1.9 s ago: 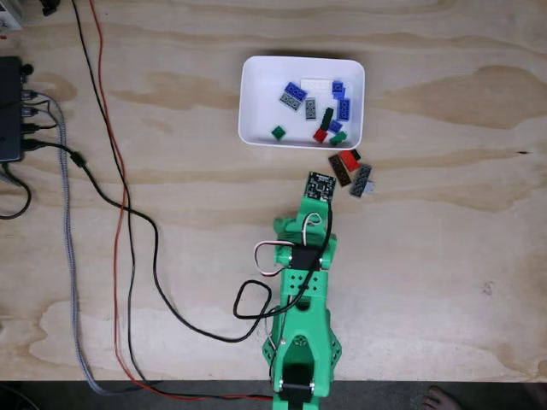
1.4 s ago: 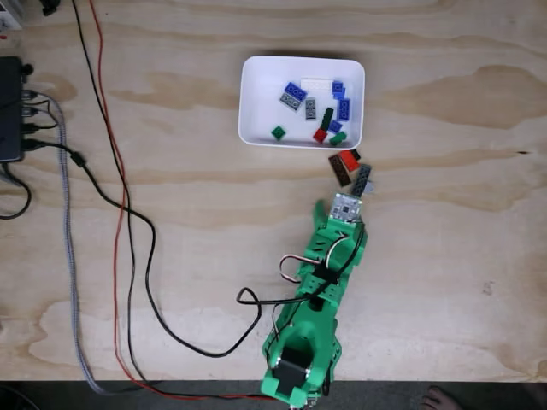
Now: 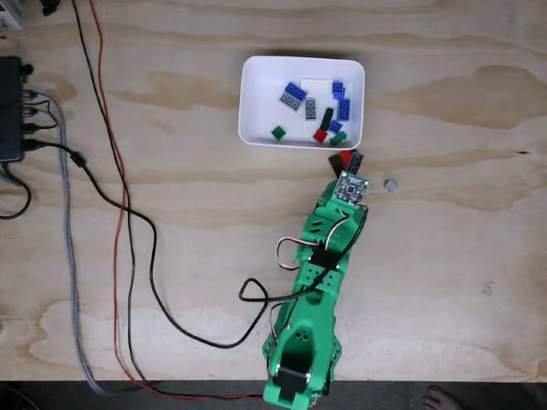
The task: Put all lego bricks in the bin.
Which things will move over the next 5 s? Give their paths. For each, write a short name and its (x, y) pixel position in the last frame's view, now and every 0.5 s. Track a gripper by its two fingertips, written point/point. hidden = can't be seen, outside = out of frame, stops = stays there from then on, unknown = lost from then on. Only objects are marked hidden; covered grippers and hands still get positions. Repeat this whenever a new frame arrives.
long dark gray lego brick: (352, 167) (334, 128) (340, 110) (350, 113) stops
long brown lego brick: (339, 170) (339, 170) (339, 170) (339, 170) (339, 170) (344, 167) (325, 173) (322, 140) (331, 138) stops
red rectangular lego brick: (349, 160) (349, 160) (349, 160) (349, 160) (349, 160) (357, 159) (377, 159) (382, 159) stops
small black lego brick: (356, 155) (356, 155) (356, 155) (356, 155) (356, 155) (365, 155) (401, 163) (409, 165) stops
gripper: (349, 179)/(343, 177) (340, 113)/(335, 111) (330, 127)/(301, 111) (334, 223)/(317, 218) (362, 198)/(340, 193) (357, 169)/(344, 166) (324, 181)/(319, 180) (320, 130)/(314, 129) (333, 134)/(311, 123) (335, 223)/(317, 214) (407, 218)/(391, 205)

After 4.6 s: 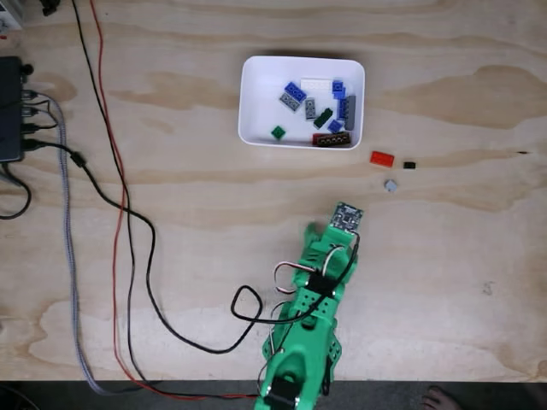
small light gray lego brick: (391, 185) (391, 185) hidden hidden hidden (324, 125) (330, 124) stops
gripper: (349, 228)/(332, 218) (415, 215)/(399, 202) (397, 189)/(381, 178) (401, 187)/(391, 180) (382, 168)/(377, 165) (335, 114)/(328, 111) (325, 157)/(303, 144) (374, 188)/(355, 178) (391, 184)/(373, 173) (400, 167)/(382, 156) (388, 168)/(376, 161)

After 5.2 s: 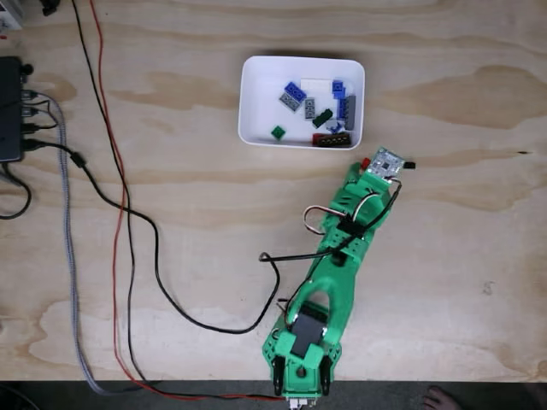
red rectangular lego brick: (373, 167) (324, 136) (299, 126) (294, 124) stops
small black lego brick: (409, 165) (409, 165) (409, 165) (409, 165) (409, 165) (409, 165) hidden hidden hidden (289, 138) (292, 135)
gripper: (380, 170)/(368, 163) (331, 134)/(318, 127) (330, 134)/(306, 117) (353, 226)/(335, 215) (400, 187)/(382, 175) (423, 179)/(407, 166) (423, 172)/(415, 165) (420, 174)/(416, 170) (343, 135)/(338, 132) (335, 113)/(316, 100) (331, 210)/(330, 210)

